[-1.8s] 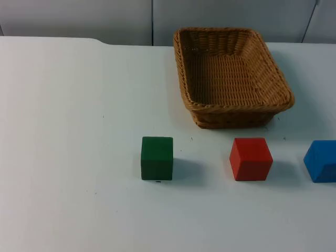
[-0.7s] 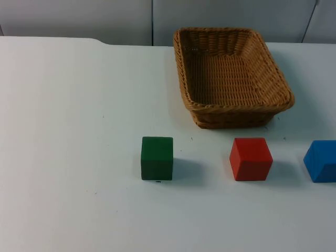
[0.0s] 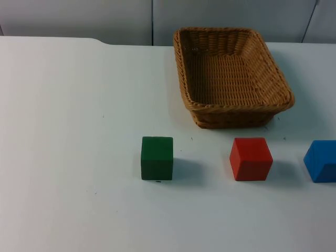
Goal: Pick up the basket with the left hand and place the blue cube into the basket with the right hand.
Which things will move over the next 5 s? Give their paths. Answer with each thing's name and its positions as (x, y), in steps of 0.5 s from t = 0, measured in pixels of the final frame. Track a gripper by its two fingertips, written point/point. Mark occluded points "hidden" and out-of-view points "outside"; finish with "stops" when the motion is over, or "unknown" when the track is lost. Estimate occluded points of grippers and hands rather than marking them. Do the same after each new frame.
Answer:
brown wicker basket: (232, 78) (232, 78) (232, 78) (232, 78) (232, 78) (232, 78) (232, 78) (232, 78) (234, 77) (237, 68) (240, 56)
robot's left gripper: outside outside outside (82, 22)/(124, 10) (146, 63)/(183, 56) (182, 84)/(218, 74) (182, 102)/(217, 91) (185, 99)/(211, 88) (190, 95)/(204, 89) (193, 86)/(198, 83) (196, 72)/(200, 70)

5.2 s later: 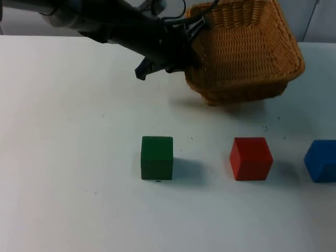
brown wicker basket: (241, 51) (216, 41) (142, 70) (116, 81) (106, 85) (105, 83) (106, 82) (107, 82) (108, 81) (110, 81) (110, 80)
blue cube: (327, 161) (327, 161) (327, 161) (327, 161) (327, 161) (327, 161) (328, 160) (330, 157) hidden hidden (131, 4)
robot's left gripper: (197, 62)/(201, 59) (170, 37)/(176, 34) (88, 83)/(95, 80) (39, 92)/(46, 89) (40, 95)/(47, 91) (42, 93)/(49, 89) (42, 93)/(49, 89) (43, 92)/(50, 89) (43, 92)/(50, 89) (46, 91)/(53, 87) (46, 91)/(53, 88)
robot's right gripper: outside outside outside outside (323, 140)/outside (304, 173)/outside (306, 181)/(335, 181) (308, 180)/(335, 179) outside outside (107, 26)/(136, 16)

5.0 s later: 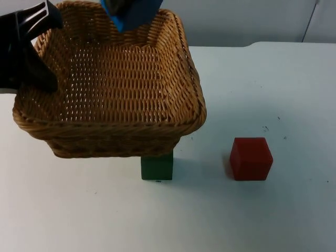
brown wicker basket: (110, 80) (110, 80) (111, 80) (111, 81) (110, 81) (110, 82) (86, 102) (62, 122) (61, 123) (59, 124) (57, 128)
blue cube: (131, 4) (128, 54) (118, 66) (117, 67) (118, 67) (119, 68) (97, 90) (75, 113) (73, 114) (71, 114) (69, 117)
robot's left gripper: (46, 91)/(53, 88) (47, 91)/(54, 88) (48, 91)/(55, 87) (48, 91)/(55, 87) (48, 91)/(55, 87) (46, 90)/(53, 86) outside/(4, 80) (1, 123)/(8, 121) (1, 136)/(7, 134) outside/(3, 138) outside/(15, 133)
robot's right gripper: (107, 26)/(136, 16) (104, 84)/(129, 70) (95, 95)/(120, 81) (85, 89)/(125, 65) (93, 21)/outside (122, 48)/(165, 21) (169, 59)/(211, 29) (285, 13)/outside outside outside outside

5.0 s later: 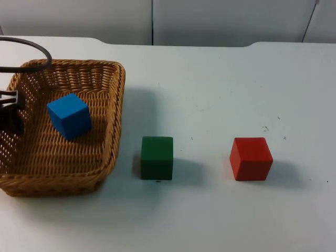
robot's left gripper: outside/(15, 133) outside outside outside outside outside outside outside outside outside outside

